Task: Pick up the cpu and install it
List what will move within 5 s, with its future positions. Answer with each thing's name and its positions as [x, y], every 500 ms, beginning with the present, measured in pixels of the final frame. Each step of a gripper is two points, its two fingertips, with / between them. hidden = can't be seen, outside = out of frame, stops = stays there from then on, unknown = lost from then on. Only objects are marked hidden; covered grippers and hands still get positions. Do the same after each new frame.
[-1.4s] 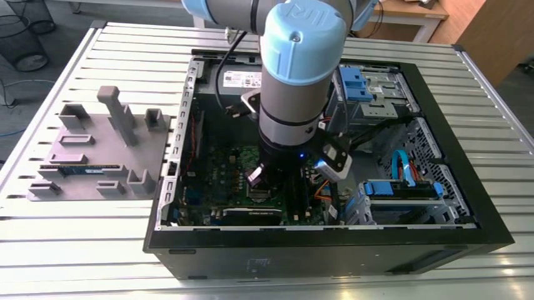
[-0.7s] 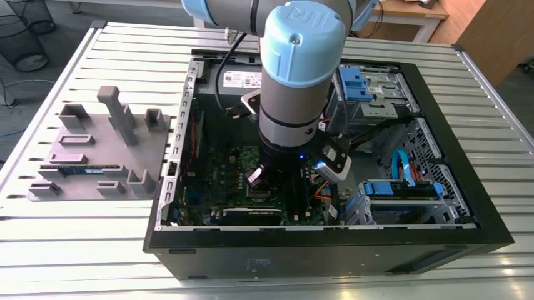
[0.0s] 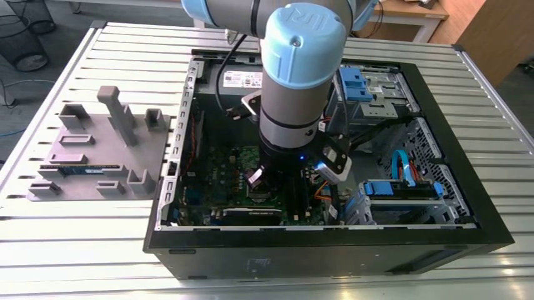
gripper: [281, 193]/[281, 193] [282, 193]/[281, 194] [282, 194]/[281, 194] [282, 194]/[281, 194] [282, 193]/[281, 193] [282, 192]/[282, 193] [282, 191]/[282, 191] [283, 189]/[282, 189] [281, 189]/[281, 189] [272, 189]/[272, 189] [269, 188]/[268, 189]

